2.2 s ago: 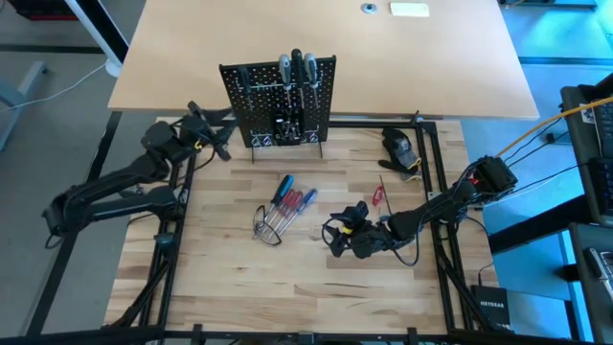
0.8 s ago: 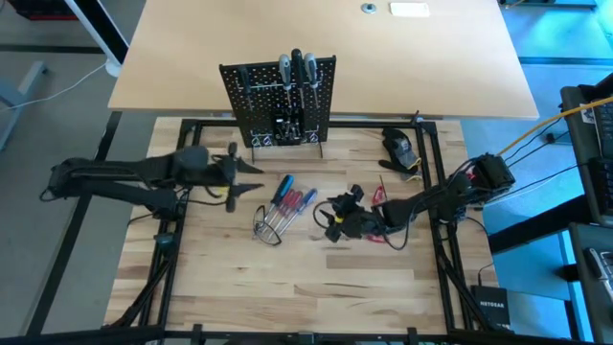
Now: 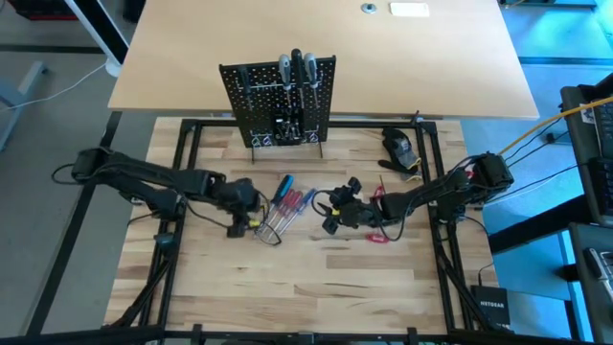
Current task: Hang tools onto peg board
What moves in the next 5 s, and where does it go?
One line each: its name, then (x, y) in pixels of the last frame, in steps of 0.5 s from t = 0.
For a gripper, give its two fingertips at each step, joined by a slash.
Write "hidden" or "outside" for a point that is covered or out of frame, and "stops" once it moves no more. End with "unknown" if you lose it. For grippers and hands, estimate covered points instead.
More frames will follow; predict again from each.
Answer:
black-framed safety glasses: (266, 226) (266, 226) (266, 226) (262, 226) hidden hidden hidden hidden hidden (224, 199) (224, 199)
black and blue screwdriver: (275, 201) (275, 201) (274, 201) (272, 199) (267, 199) (262, 198) stops
robot's left gripper: (257, 212)/(255, 221) (267, 226)/(263, 236) (264, 233)/(261, 241) (261, 236)/(261, 237) (257, 226)/(257, 226) (242, 203)/(242, 204) (232, 201)/(232, 202) (230, 197)/(233, 201) (243, 191)/(247, 197) (252, 205)/(255, 211) (255, 210)/(258, 215)

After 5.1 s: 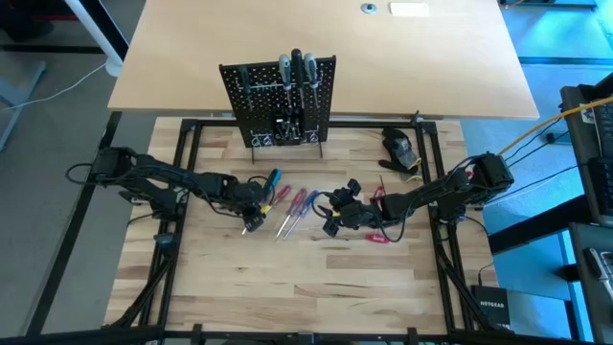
robot's right gripper: (318, 206)/(325, 195) (318, 206)/(325, 195) (318, 206)/(325, 195) (318, 206)/(325, 196) (318, 208)/(324, 197) (300, 213)/(304, 199) (279, 204)/(282, 178) (252, 211)/(252, 187) (252, 206)/(252, 194) stops

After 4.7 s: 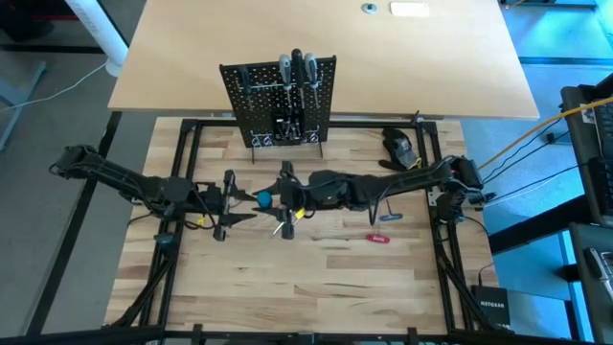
black and blue screwdriver: (262, 201) (259, 201) (259, 201) (246, 176) (247, 150) (251, 131) (248, 127) (254, 127) (257, 127) (250, 132) (251, 133)
robot's left gripper: (258, 201)/(257, 215) (265, 202)/(263, 216) (269, 203)/(268, 210) (254, 176)/(255, 183) (248, 131)/(252, 137) (253, 122)/(258, 127) (250, 122)/(255, 126) (257, 125)/(261, 129) (257, 128)/(262, 131) (251, 131)/(255, 134) (250, 131)/(257, 136)
robot's right gripper: (253, 207)/(253, 195) (248, 206)/(249, 195) (248, 209)/(249, 194) (279, 205)/(282, 180) (323, 207)/(334, 187) (329, 214)/(341, 198) stops

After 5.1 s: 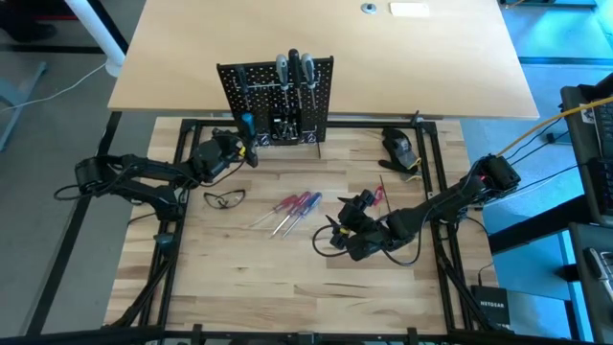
slim red-handled screwdriver: (277, 209) (277, 209) (277, 209) (277, 209) (277, 209) (277, 208) (278, 208) (276, 203) (280, 206) (285, 217) (283, 222)
translucent blue-handled screwdriver: (304, 212) (304, 212) (304, 212) (304, 212) (305, 213) (307, 216) (309, 218) (313, 223) stops
robot's left gripper: (249, 130)/(257, 136) (240, 132)/(249, 139) (250, 162)/(255, 172) (259, 193)/(262, 204) (262, 206)/(264, 217) (265, 210)/(266, 220) (265, 212)/(265, 215) (264, 210)/(264, 210) (270, 205)/(270, 206) (274, 223)/(274, 223) (274, 222)/(274, 223)
robot's right gripper: (327, 216)/(338, 199) (327, 216)/(338, 199) (326, 217)/(337, 200) (325, 218)/(336, 201) (325, 219)/(335, 202) (325, 219)/(335, 202) (325, 219)/(335, 202) (326, 219)/(336, 202) (325, 223)/(334, 206) (309, 224)/(313, 214) (298, 220)/(299, 219)

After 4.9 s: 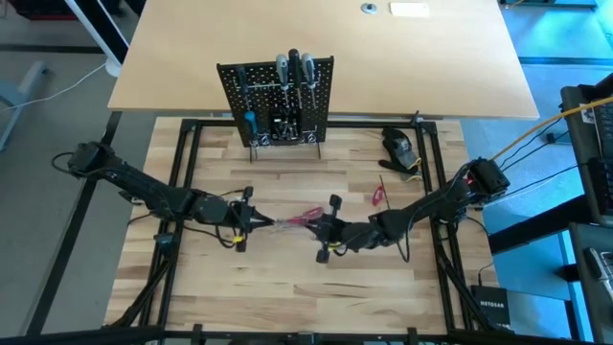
slim red-handled screwdriver: (284, 222) (279, 219) (278, 221) (276, 219) (274, 218) (262, 218) stops
robot's right gripper: (301, 222)/(301, 221) (290, 215)/(290, 215) (282, 214)/(282, 212) (290, 221)/(290, 220) (281, 218)/(281, 216) (264, 217)/(264, 216) (289, 228)/(289, 227) (289, 225)/(290, 222) (281, 230)/(283, 217) (273, 230)/(274, 220) (274, 226)/(274, 225)

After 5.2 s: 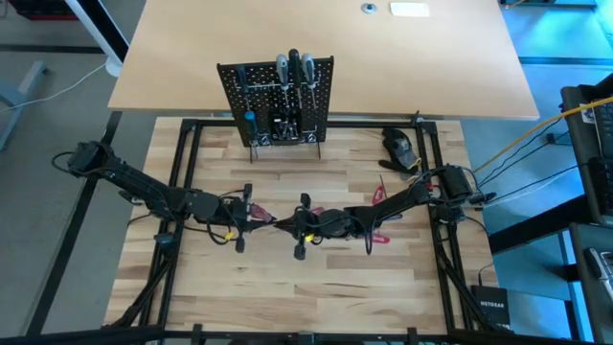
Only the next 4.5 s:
slim red-handled screwdriver: (262, 216) (262, 216) (262, 216) (262, 216) (262, 216) (262, 216) (259, 209) (252, 190) (257, 159) (260, 144)
robot's left gripper: (276, 221)/(276, 222) (276, 217)/(276, 224) (264, 211)/(264, 220) (261, 211)/(259, 223) (262, 208)/(259, 223) (269, 211)/(266, 226) (269, 212)/(268, 217) (260, 183)/(261, 187) (260, 141)/(264, 145) (265, 128)/(268, 131)
robot's right gripper: (274, 226)/(274, 225) (274, 226)/(274, 225) (274, 226)/(274, 226) (274, 226)/(274, 225) (274, 226)/(274, 225) (274, 226)/(274, 225) (274, 225)/(275, 222) (296, 219)/(298, 210) (328, 223)/(331, 215) (331, 220)/(336, 212)

